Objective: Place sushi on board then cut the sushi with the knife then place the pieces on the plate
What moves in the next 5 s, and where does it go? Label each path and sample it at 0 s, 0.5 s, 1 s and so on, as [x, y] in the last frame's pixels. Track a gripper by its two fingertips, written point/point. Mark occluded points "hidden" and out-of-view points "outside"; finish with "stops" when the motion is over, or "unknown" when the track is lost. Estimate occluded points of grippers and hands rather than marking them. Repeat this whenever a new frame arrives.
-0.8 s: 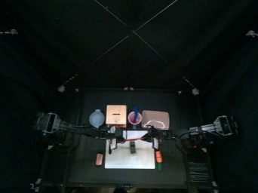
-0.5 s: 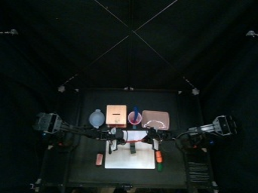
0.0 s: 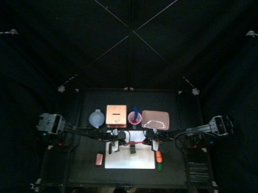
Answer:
red plastic knife: [137, 143] [137, 143] [137, 143] [137, 143] [137, 143] [137, 141] [137, 141] [137, 145] [137, 146] [137, 146] [137, 148]
dark green sushi piece 1: [132, 143] [132, 143] [132, 143] [132, 143] [132, 142] [132, 139] stops
right gripper: [143, 142]/[143, 143] [143, 142]/[143, 143] [142, 142]/[142, 143] [142, 142]/[142, 143] [142, 142]/[142, 144] [142, 140]/[142, 142] [143, 140]/[143, 141] [143, 143]/[143, 145] [143, 144]/[143, 146] [143, 145]/[143, 147] [143, 147]/[143, 149]

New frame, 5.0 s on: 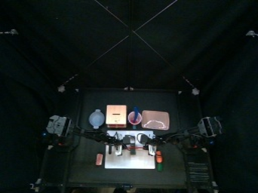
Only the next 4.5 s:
red plastic knife: [137, 148] [137, 149] [137, 149] [138, 150] [138, 151] [138, 152] [138, 155] [138, 155] [140, 152] [142, 149]
dark green sushi piece 4: [133, 153] [133, 154] [133, 155] [133, 155] [133, 155] [133, 155] [133, 157] stops
left gripper: [128, 147]/[128, 149] [128, 148]/[128, 150] [128, 149]/[128, 151] [128, 150]/[128, 152] [128, 151]/[128, 153] [129, 152]/[128, 154] [128, 155]/[128, 156] [128, 155]/[127, 157] [129, 153]/[128, 154] [130, 149]/[130, 151]
right gripper: [143, 147]/[143, 149] [143, 148]/[143, 149] [144, 148]/[144, 149] [144, 149]/[144, 151] [144, 150]/[144, 152] [143, 151]/[144, 153] [143, 154]/[143, 155] [144, 154]/[144, 156] [145, 151]/[146, 153] [149, 148]/[149, 150]

